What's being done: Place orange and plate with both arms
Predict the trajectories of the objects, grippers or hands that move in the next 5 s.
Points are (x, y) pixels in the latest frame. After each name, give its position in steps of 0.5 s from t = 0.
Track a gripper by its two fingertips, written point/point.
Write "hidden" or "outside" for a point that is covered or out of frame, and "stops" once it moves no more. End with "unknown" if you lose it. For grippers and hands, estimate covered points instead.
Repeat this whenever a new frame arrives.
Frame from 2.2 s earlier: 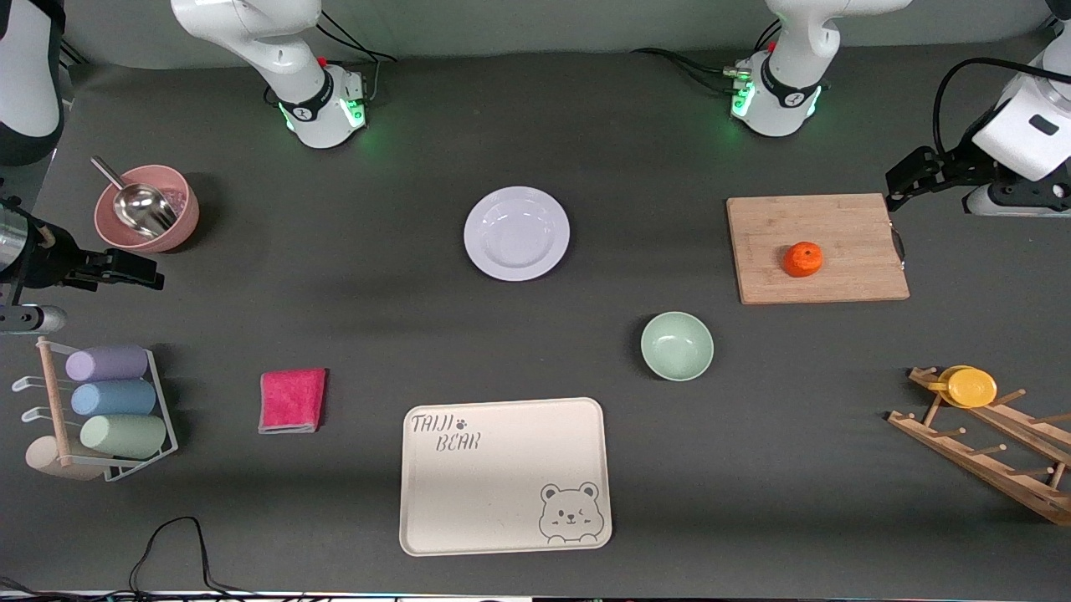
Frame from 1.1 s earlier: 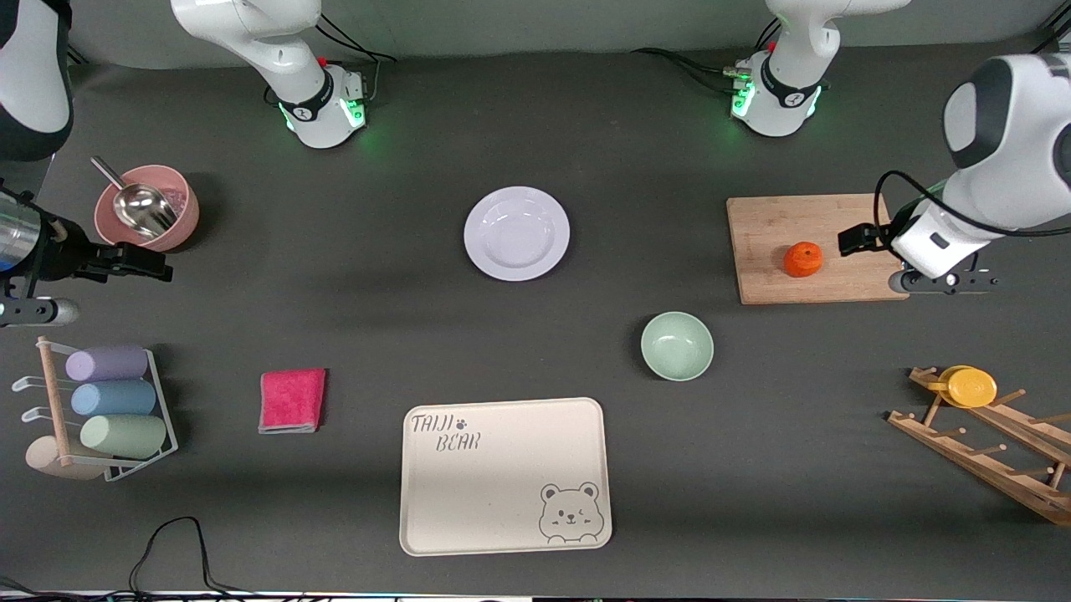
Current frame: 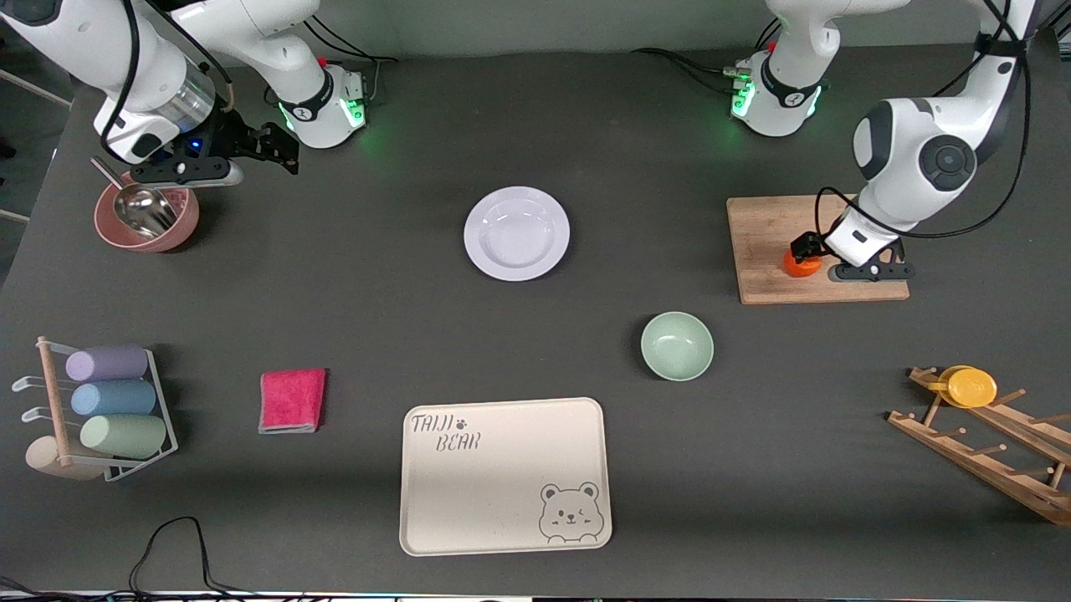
orange: (803, 259) (803, 259) (801, 260) (784, 243) (761, 212) hidden hidden hidden hidden (505, 234) (505, 234)
robot's left gripper: (799, 260)/(845, 260) (785, 262)/(828, 261) (785, 262)/(820, 261) (779, 254)/(811, 255) (700, 190)/(738, 189) (550, 163)/(587, 157) (504, 224)/(532, 213) (489, 237)/(519, 224) (501, 247)/(541, 231) (629, 273)/(684, 262) (832, 321)/(896, 312)
robot's right gripper: (239, 174)/(294, 171) (275, 171)/(318, 158) (335, 187)/(361, 168) (382, 203)/(396, 182) (407, 221)/(413, 201) (413, 228)/(418, 210) (411, 230)/(415, 213) (417, 228)/(420, 218) (419, 226)/(421, 218) (420, 232)/(422, 223) (440, 241)/(442, 232)

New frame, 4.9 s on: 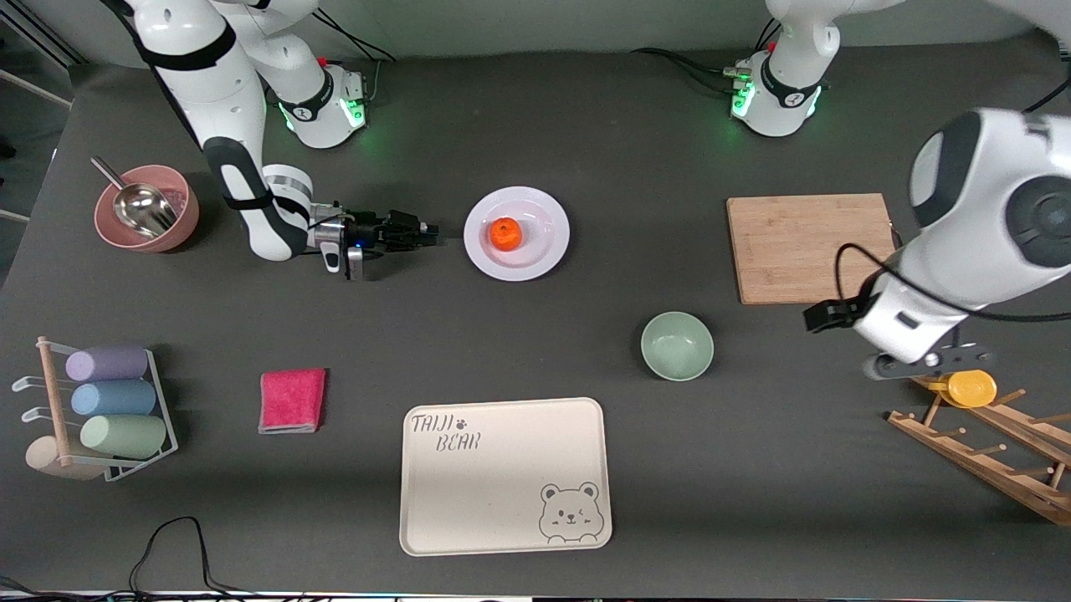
orange: (505, 234) (505, 234) (506, 234) (509, 235) (516, 236) (506, 270) (505, 353) (507, 407) (505, 433) (505, 444) (507, 443)
pale lavender plate: (517, 232) (517, 232) (518, 232) (521, 234) (529, 236) (521, 271) (520, 354) (522, 409) (520, 436) (520, 447) (521, 445)
robot's left gripper: (820, 325)/(883, 317) (938, 276)/(1008, 274) (944, 261)/(1017, 261) (953, 261)/(1025, 260) (950, 264)/(1021, 263) (961, 259)/(1033, 257) (967, 255)/(1040, 252) stops
robot's right gripper: (436, 240)/(439, 231) (463, 244)/(466, 234) (470, 247)/(473, 238) (478, 243)/(479, 242) (486, 245)/(486, 244) (472, 264)/(472, 264) (466, 358)/(466, 357) (465, 439)/(465, 439) (464, 454)/(465, 454) (471, 448)/(471, 448) (475, 446)/(476, 445)

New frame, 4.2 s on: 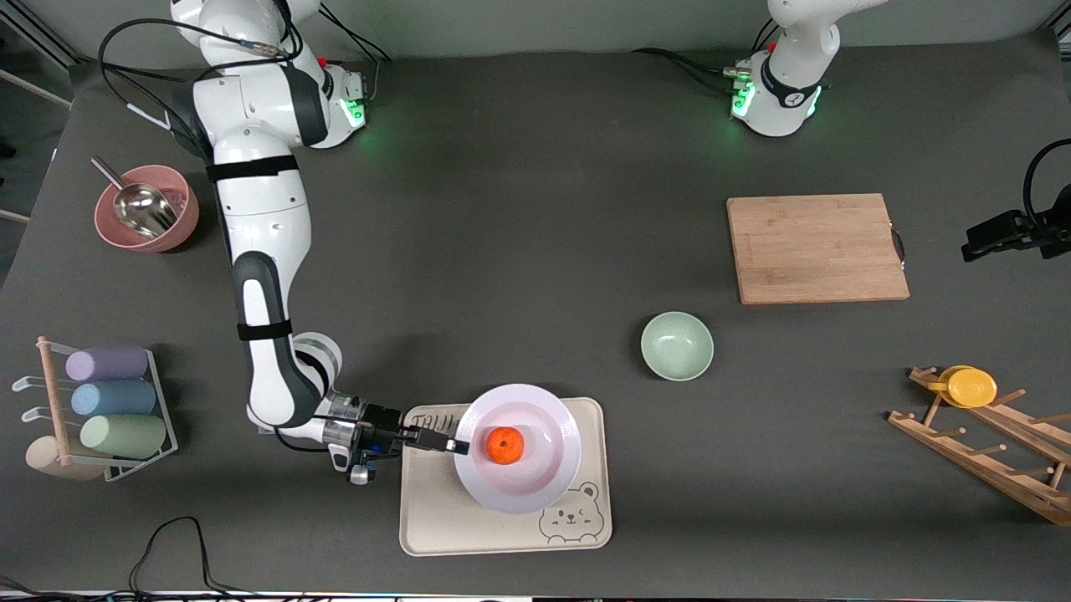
robot's right gripper: (468, 450)/(468, 450) (474, 446)/(474, 446) (475, 446)/(478, 443) (468, 442)/(474, 438) (409, 444)/(430, 436) (274, 427)/(318, 406) (135, 347)/(192, 327) (110, 282)/(172, 270) (111, 277)/(173, 268) stops

